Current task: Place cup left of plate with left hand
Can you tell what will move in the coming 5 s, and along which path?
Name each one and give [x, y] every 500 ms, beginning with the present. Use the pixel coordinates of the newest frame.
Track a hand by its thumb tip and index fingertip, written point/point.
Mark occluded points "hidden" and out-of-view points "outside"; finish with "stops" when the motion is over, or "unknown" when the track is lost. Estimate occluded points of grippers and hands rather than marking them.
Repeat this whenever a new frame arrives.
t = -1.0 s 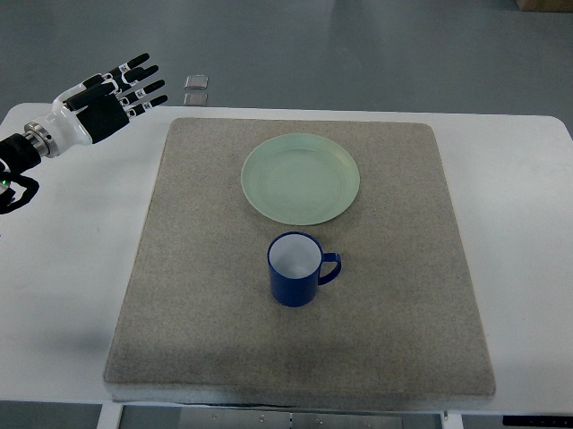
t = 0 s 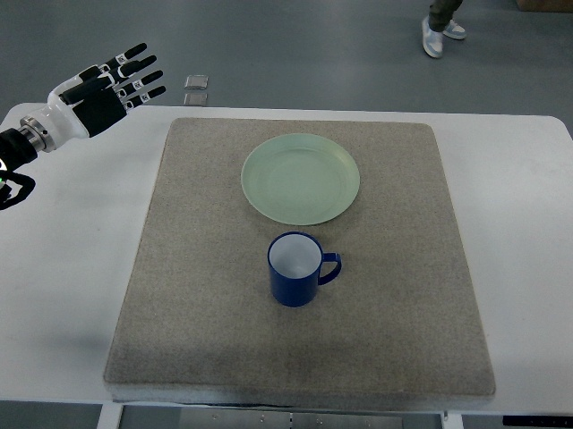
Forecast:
blue mug with white interior: [298, 269] [298, 269] [298, 269] [298, 269] [299, 269] [301, 271] [303, 274] [304, 276] [304, 277] [279, 250] [237, 208]
black and white robot hand: [139, 64]/[145, 46] [148, 101]/[148, 68] [167, 183]/[175, 129] [216, 268]/[241, 198] [252, 290]/[282, 220] [270, 293]/[302, 224] [288, 296]/[321, 229] [298, 297]/[331, 237] [303, 295]/[333, 249] [284, 264]/[306, 222] [248, 217]/[257, 176]

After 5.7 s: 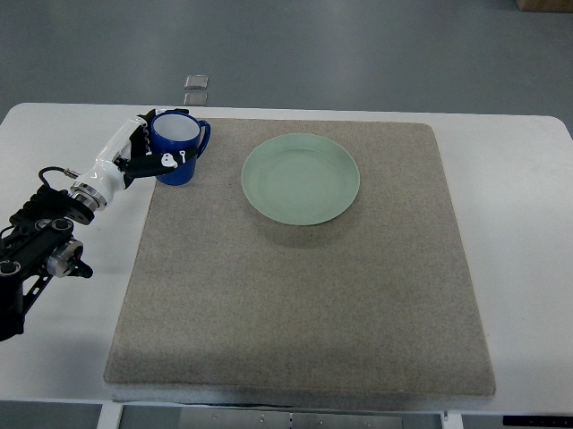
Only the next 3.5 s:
blue mug with white interior: [177, 147] [180, 161] [174, 164] stops
black and white robot hand: [197, 151]/[188, 112] [201, 161]/[190, 125] [203, 171]/[179, 112] [183, 143]/[161, 87] [152, 94]/[146, 50] [125, 53]/[133, 21] [117, 42]/[131, 22] [112, 36]/[130, 23]

